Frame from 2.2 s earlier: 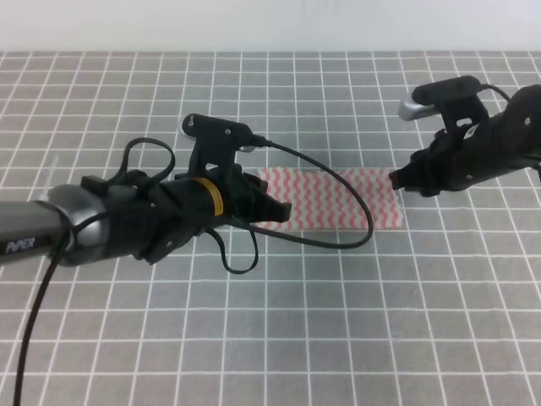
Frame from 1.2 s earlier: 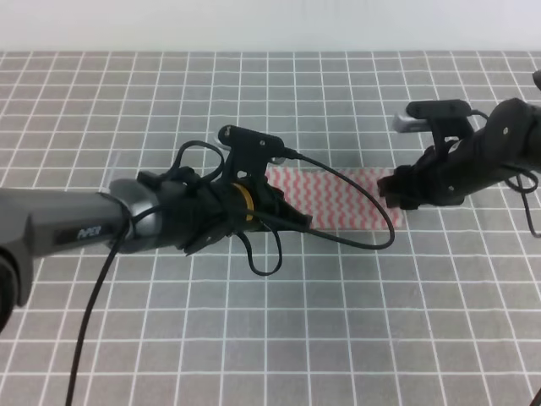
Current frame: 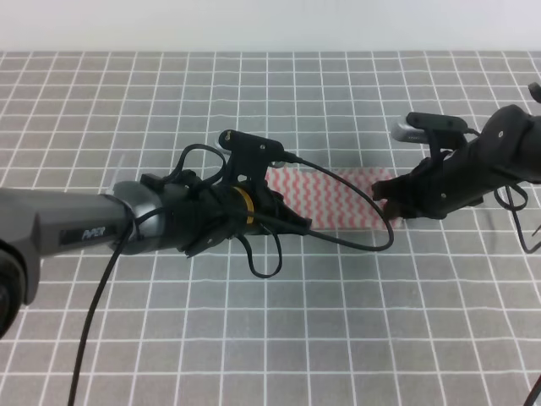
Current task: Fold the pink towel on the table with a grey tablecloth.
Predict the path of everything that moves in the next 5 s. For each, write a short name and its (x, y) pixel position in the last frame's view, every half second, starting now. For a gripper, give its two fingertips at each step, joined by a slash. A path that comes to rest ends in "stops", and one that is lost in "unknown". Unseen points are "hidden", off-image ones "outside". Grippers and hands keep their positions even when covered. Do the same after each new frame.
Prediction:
pink zigzag towel: (328, 199) (314, 198) (302, 198) (294, 195) (288, 195) (286, 195) stops
left gripper: (310, 224)/(283, 199) (310, 224)/(283, 199) (309, 190)/(283, 164) (300, 123)/(275, 92) (301, 121)/(276, 89) (300, 122)/(277, 88) (300, 122)/(277, 88) (299, 124)/(275, 90) (299, 124)/(273, 91) (298, 117)/(272, 84) (295, 107)/(270, 71)
right gripper: (385, 215)/(373, 188) (357, 186)/(347, 167) (336, 178)/(330, 158) (310, 178)/(309, 159) (276, 191)/(282, 171) (263, 196)/(270, 175) (264, 200)/(270, 180) (264, 207)/(269, 188) (263, 214)/(267, 196) (274, 204)/(280, 187) (295, 184)/(303, 167)

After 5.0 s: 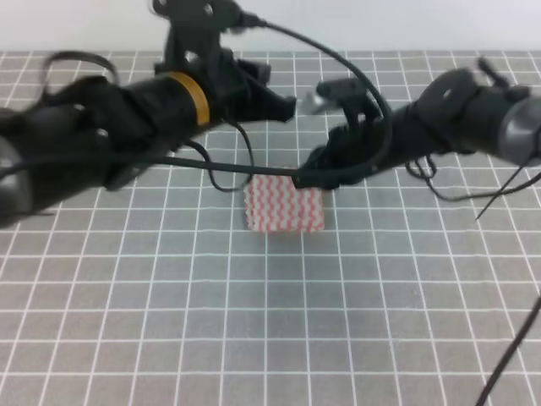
left gripper: (295, 107)/(270, 71) (218, 182)/(205, 121) (129, 266)/(125, 180) (14, 361)/(14, 252) outside outside outside outside outside outside outside
right gripper: (295, 184)/(303, 167) (330, 153)/(318, 121) (374, 132)/(345, 81) (457, 156)/(420, 77) (529, 196)/(493, 114) (533, 234)/(509, 143) (538, 273)/(525, 173) (539, 296)/(535, 190) outside outside outside

